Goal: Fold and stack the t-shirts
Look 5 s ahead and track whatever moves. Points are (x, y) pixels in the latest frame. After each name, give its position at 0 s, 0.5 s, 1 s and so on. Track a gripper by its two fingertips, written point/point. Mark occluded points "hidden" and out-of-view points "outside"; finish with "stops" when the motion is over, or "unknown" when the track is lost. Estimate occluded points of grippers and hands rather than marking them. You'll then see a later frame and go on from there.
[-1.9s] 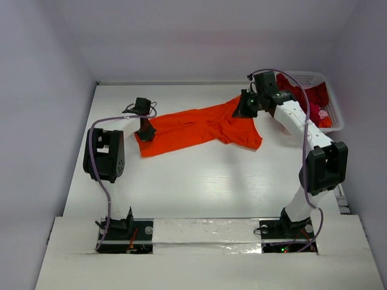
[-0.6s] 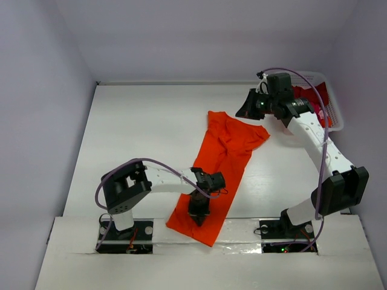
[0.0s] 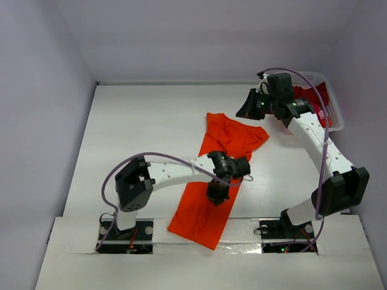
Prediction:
orange t-shirt: (218, 178) (218, 178) (218, 178) (218, 178) (217, 175) (212, 164) (205, 153) stops
robot's left gripper: (215, 204)/(216, 205) (216, 135)/(217, 135) (231, 130)/(232, 130) (232, 138)/(233, 138) (228, 133)/(229, 133) (216, 123)/(217, 123) (198, 113)/(199, 113) (198, 112)/(199, 111) (200, 92)/(201, 92) (171, 129)/(184, 124) (178, 169)/(192, 160)
robot's right gripper: (236, 114)/(236, 114) (246, 113)/(246, 113) (256, 115)/(256, 115) (255, 116)/(255, 116) (255, 118)/(255, 118) (255, 120)/(255, 120) (254, 126)/(254, 126) (253, 126)/(253, 126) (252, 125)/(252, 125) (236, 136)/(251, 142) (231, 156)/(240, 161)

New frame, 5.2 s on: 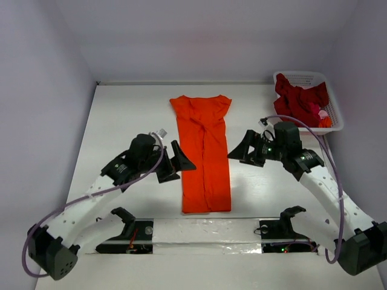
robot's left gripper: (180, 176)/(196, 167) (170, 204)/(189, 195) (173, 218)/(190, 209) (178, 217)/(194, 208) (182, 217)/(193, 209) (181, 205)/(189, 198) (176, 203)/(185, 197) (174, 208)/(183, 201) (177, 210)/(185, 205) (176, 213)/(185, 208) (177, 209)/(185, 204)
robot's right gripper: (227, 156)/(239, 160) (234, 182)/(248, 186) (223, 198)/(238, 200) (221, 207)/(235, 209) (220, 207)/(232, 210) (219, 206)/(231, 209) stops

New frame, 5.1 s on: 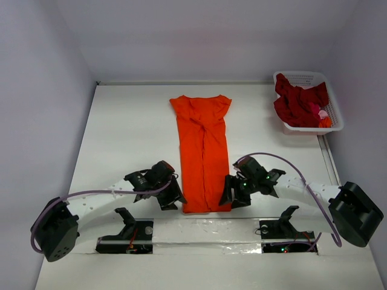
orange t-shirt: (204, 151) (204, 151) (204, 151) (204, 151) (204, 151) (204, 151) (204, 151) (204, 151) (203, 150) (203, 146) (203, 142)
robot's left gripper: (177, 207)/(186, 202) (177, 208)/(185, 203) (179, 208)/(187, 204) (178, 210)/(186, 206) (180, 210)/(188, 206) (181, 209)/(189, 205) (181, 209)/(189, 205) (183, 208)/(187, 206) (186, 206)/(187, 205) (187, 194)/(188, 193) (183, 177)/(185, 176)
robot's right gripper: (219, 205)/(230, 207) (218, 205)/(230, 207) (219, 204)/(230, 206) (219, 204)/(230, 206) (221, 205)/(230, 207) (226, 207)/(231, 208) (227, 209)/(227, 209) (227, 209)/(227, 209) (227, 207)/(227, 207) (224, 195)/(224, 195) (226, 183)/(226, 183)

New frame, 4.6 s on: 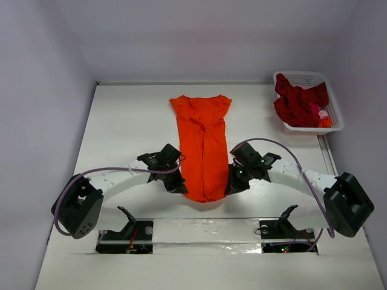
orange t-shirt: (203, 145) (203, 141) (203, 137) (203, 134) stops
robot's left gripper: (186, 192)/(187, 191) (184, 176)/(185, 175) (184, 160)/(185, 159) (181, 153)/(183, 152) (182, 148)/(183, 148) (182, 145)/(183, 144) (174, 138)/(184, 132) (174, 132)/(175, 131) (181, 146)/(183, 145) (186, 138)/(187, 137) (172, 122)/(174, 121)
robot's right gripper: (225, 194)/(225, 194) (226, 181)/(226, 181) (223, 167)/(223, 167) (222, 156)/(222, 156) (222, 152)/(222, 152) (220, 148)/(220, 148) (217, 136)/(227, 139) (220, 135)/(220, 135) (215, 147)/(215, 147) (210, 138)/(210, 138) (224, 120)/(225, 121)

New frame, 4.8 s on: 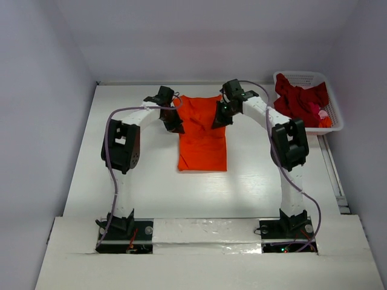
robot's left gripper: (183, 132)/(184, 132) (161, 107)/(168, 101) (165, 110)/(172, 103) (167, 99)/(173, 92) (169, 102)/(174, 96) (170, 106)/(175, 100) (170, 107)/(175, 100) (171, 107)/(176, 101) (171, 107)/(176, 101) (172, 107)/(176, 101) (174, 105)/(175, 103)
robot's right gripper: (213, 128)/(213, 128) (222, 99)/(233, 105) (227, 100)/(237, 106) (224, 89)/(232, 97) (224, 93)/(231, 102) (225, 95)/(232, 104) (224, 99)/(231, 108) (225, 99)/(230, 106) (225, 99)/(227, 101) stops

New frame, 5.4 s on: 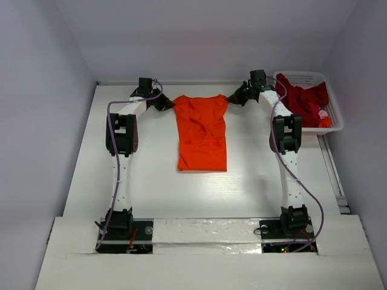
orange t-shirt: (202, 132) (202, 133) (202, 133) (201, 133) (201, 134) (201, 137) (201, 138) (202, 141) (202, 146) (203, 150) (204, 154)
robot's left gripper: (174, 106)/(175, 105) (174, 107)/(175, 106) (175, 102)/(176, 102) (175, 104)/(175, 103) (174, 105)/(174, 104) (173, 106)/(174, 105) (174, 110)/(175, 109) (174, 113)/(175, 112) (174, 125)/(175, 124) (174, 136)/(175, 135) (175, 149)/(176, 149)
robot's right gripper: (226, 101)/(226, 101) (226, 103)/(226, 103) (221, 101)/(221, 101) (223, 104)/(223, 104) (224, 111)/(224, 111) (226, 110)/(226, 110) (226, 114)/(226, 114) (226, 122)/(226, 122) (228, 129)/(228, 129) (228, 139)/(228, 139) (231, 152)/(231, 152)

